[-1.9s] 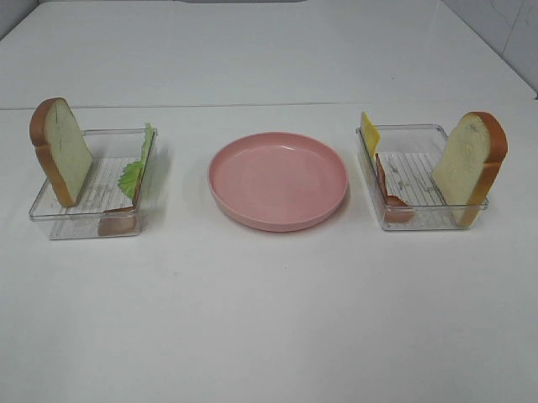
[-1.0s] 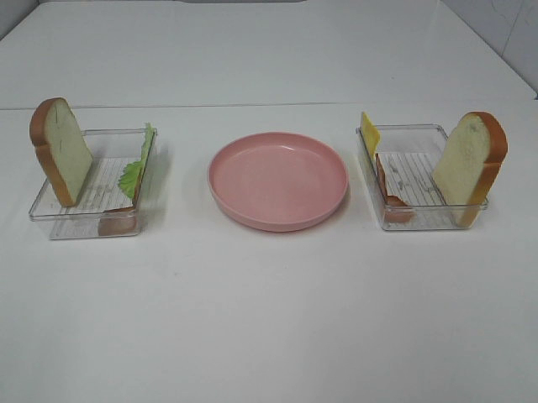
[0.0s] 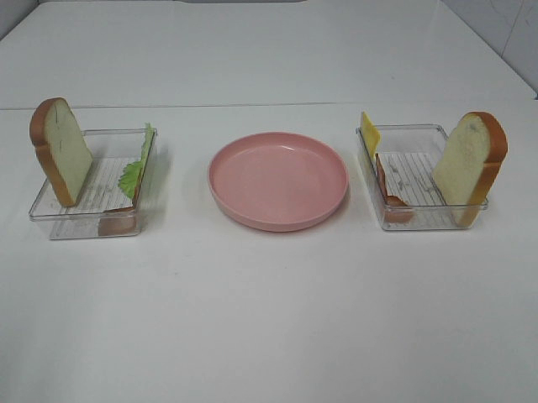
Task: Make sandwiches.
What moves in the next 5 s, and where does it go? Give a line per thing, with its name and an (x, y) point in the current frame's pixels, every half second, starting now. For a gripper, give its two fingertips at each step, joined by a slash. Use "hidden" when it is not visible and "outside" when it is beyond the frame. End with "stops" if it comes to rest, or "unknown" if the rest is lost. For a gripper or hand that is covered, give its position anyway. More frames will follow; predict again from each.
slice of white bread: (61, 152) (61, 152) (61, 152) (61, 152) (61, 152) (62, 150) (69, 131) (93, 51) (170, 17) (276, 76) (296, 128)
left gripper: outside outside (0, 71)/(14, 61) (1, 109)/(74, 100) (20, 142)/(90, 133) (37, 138)/(76, 133) (44, 126)/(68, 125) outside outside (255, 74)/(278, 63) (267, 119)/(291, 110)

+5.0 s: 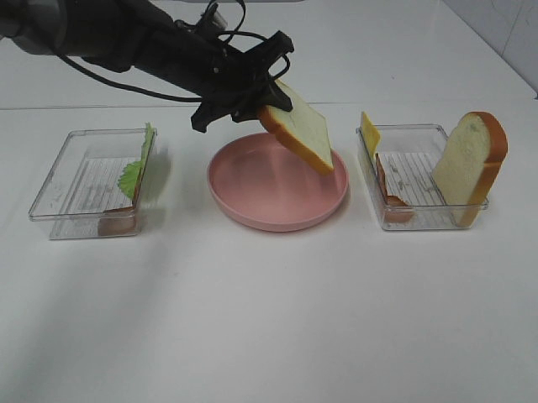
slice of white bread: (296, 128) (297, 159) (290, 164) (286, 165) (277, 171) (268, 180) stops
left gripper: (267, 119)/(291, 110) (268, 149)/(291, 141) (256, 159)/(297, 136) (250, 154)/(299, 129) (242, 143)/(289, 127) (207, 109)/(261, 99) (148, 43)/(217, 37) (119, 46)/(194, 42) (110, 95)/(183, 93) (102, 144)/(172, 144) (110, 148)/(162, 149)

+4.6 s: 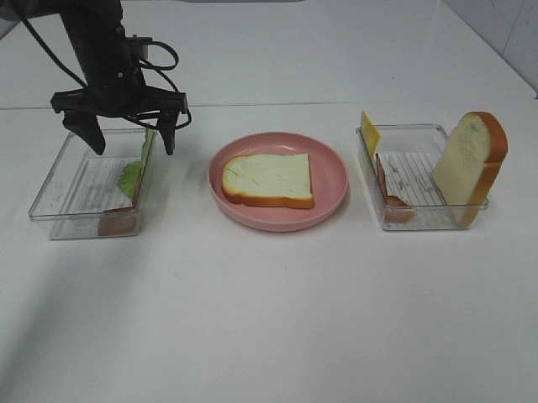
green lettuce leaf: (138, 164) (139, 158) (140, 153) (145, 135) (201, 77) (289, 105) (316, 157) (290, 171) (277, 177) stops
left gripper: (100, 154)/(170, 154) (113, 147)/(160, 148) (126, 140)/(150, 141) (139, 125)/(145, 126) (193, 61)/(199, 62) (282, 91)/(287, 92) (310, 141)/(315, 142) (272, 155)/(277, 156) (241, 160)/(284, 156) (230, 122)/(299, 113) (213, 56)/(289, 47)

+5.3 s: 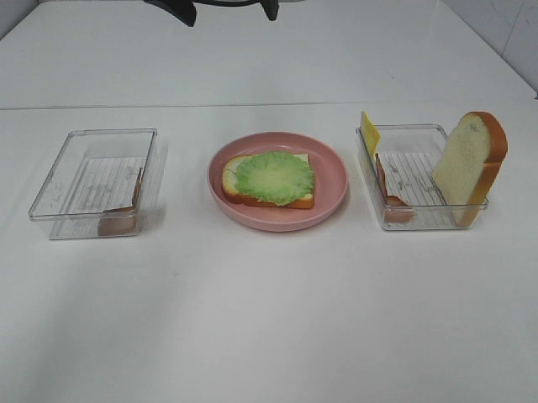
brown bacon strip: (124, 211) (124, 211) (124, 211) (124, 211) (124, 211) (124, 211) (124, 211) (123, 211) (126, 197) (155, 134) (213, 75)
left gripper: (191, 26)/(272, 20) (131, 50)/(218, 54) (75, 77)/(167, 88) (59, 119)/(149, 125) (75, 154)/(161, 161) (88, 180)/(168, 189) (100, 191)/(162, 197) (114, 197)/(150, 200) (129, 184)/(135, 185) (151, 119)/(156, 120) (206, 55)/(211, 56)

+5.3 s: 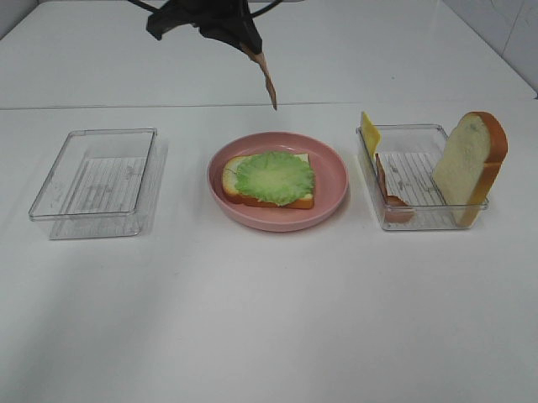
brown bacon strip: (263, 73) (330, 109) (329, 154) (294, 171) (289, 173) (281, 181) stops
left gripper: (254, 54)/(259, 53) (322, 92)/(328, 90) (321, 138)/(326, 137) (269, 161)/(275, 160) (259, 161)/(271, 161) (233, 157)/(288, 156) (211, 121)/(280, 125) (171, 57)/(248, 60) (63, 38)/(150, 43) outside outside

